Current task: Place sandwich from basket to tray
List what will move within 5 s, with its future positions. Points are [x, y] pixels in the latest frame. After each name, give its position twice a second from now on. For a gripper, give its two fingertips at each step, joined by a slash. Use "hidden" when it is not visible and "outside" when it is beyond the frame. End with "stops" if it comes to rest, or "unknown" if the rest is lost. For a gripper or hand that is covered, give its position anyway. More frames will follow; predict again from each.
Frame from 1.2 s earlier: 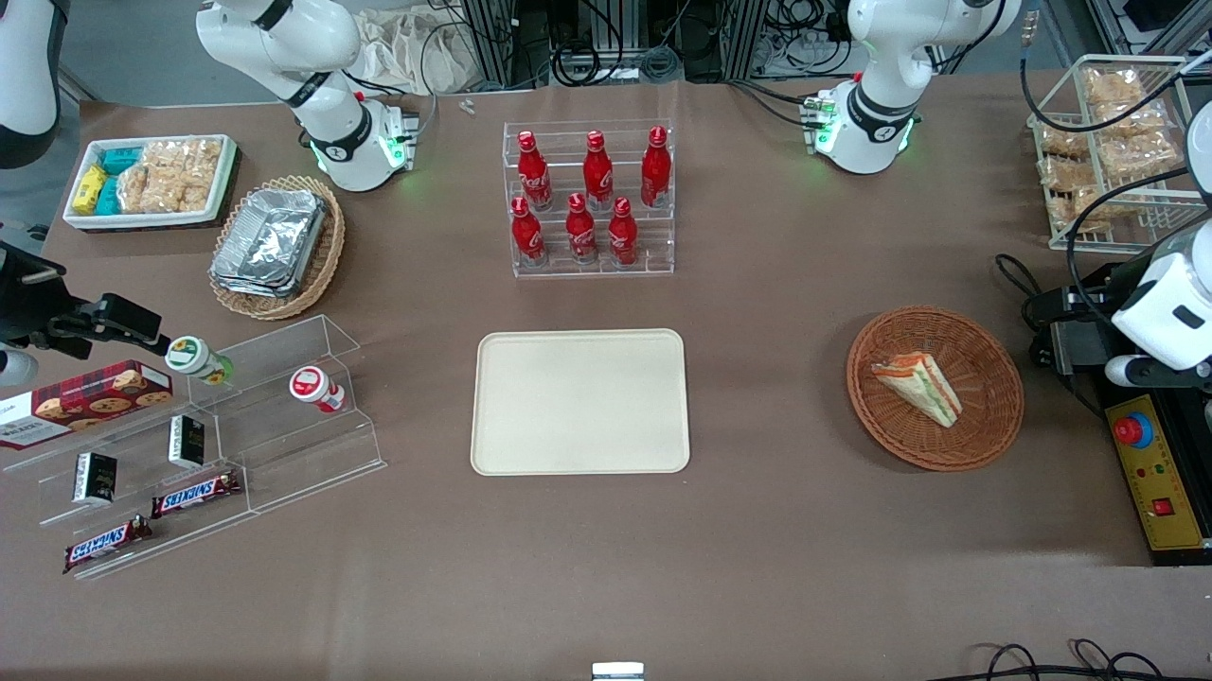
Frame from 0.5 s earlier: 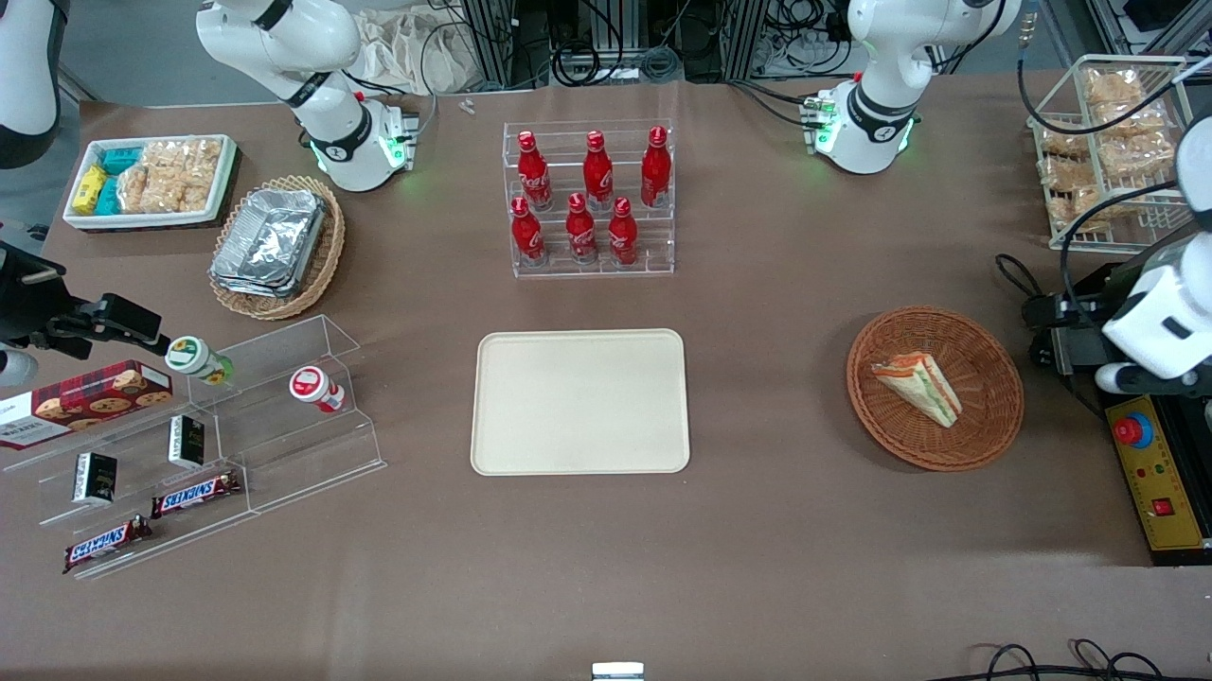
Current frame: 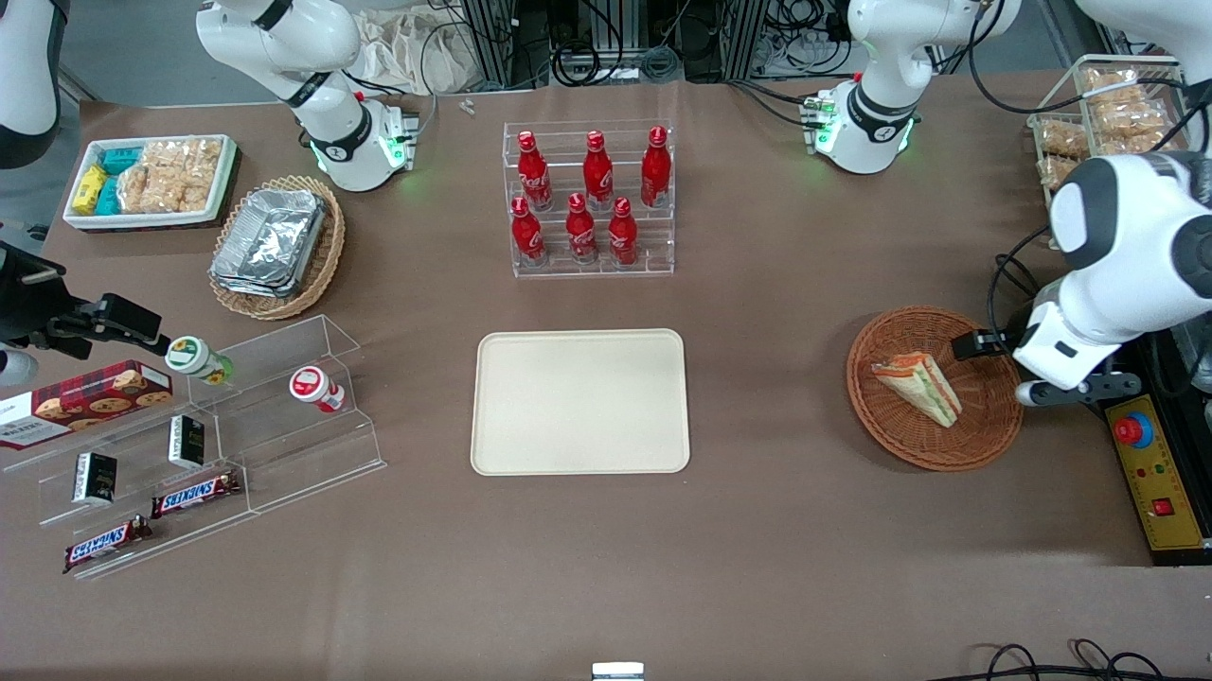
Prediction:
wrapped triangular sandwich: [920, 386] [920, 386] [920, 386] [920, 386] [920, 386] [933, 371] [992, 355] [994, 349] [915, 337] [809, 329] hidden
gripper: [958, 357]/[1019, 350] [929, 372]/[976, 349] [919, 390]/[959, 361] [913, 396]/[950, 367] [909, 396]/[929, 378] [931, 379]/[940, 371] [994, 361]/[1006, 352] [999, 349]/[1010, 344] [910, 335]/[923, 332] [800, 327]/[819, 326] [687, 358]/[703, 359]

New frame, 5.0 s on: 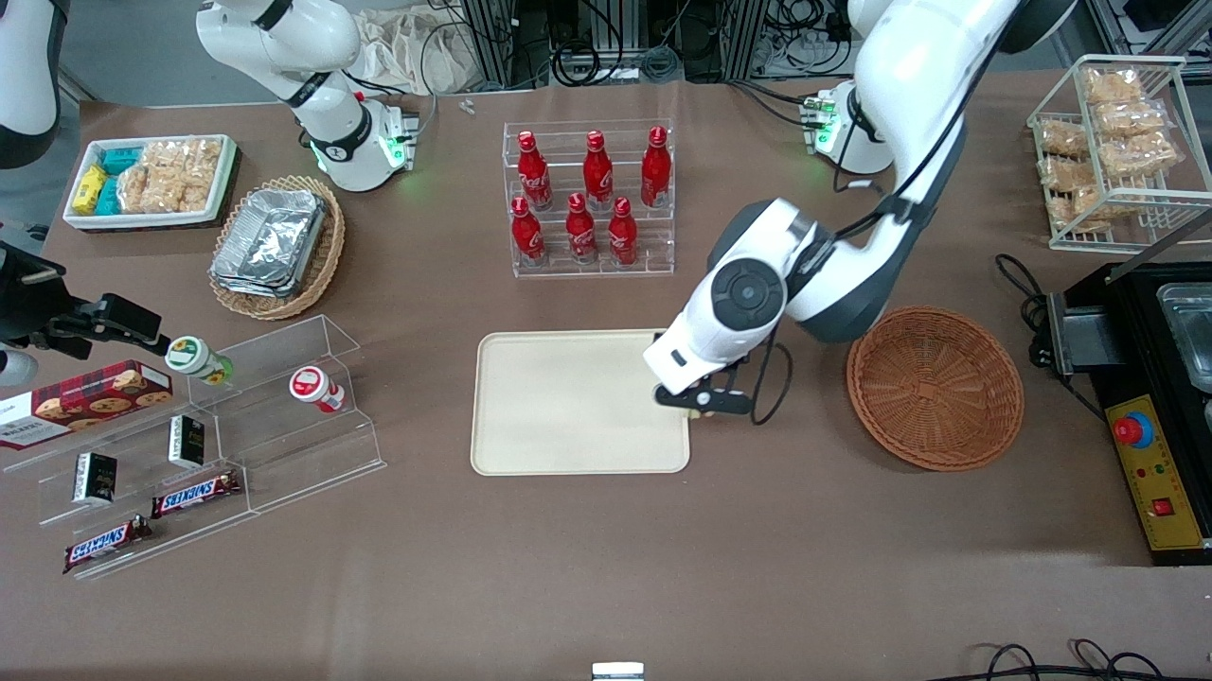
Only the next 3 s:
gripper: [683, 361]/[698, 363] [649, 390]/[663, 392] [636, 393]/[680, 399] [753, 366]/[816, 369] [918, 332]/[993, 330] [963, 334]/[1040, 327] [1015, 326]/[1092, 319]

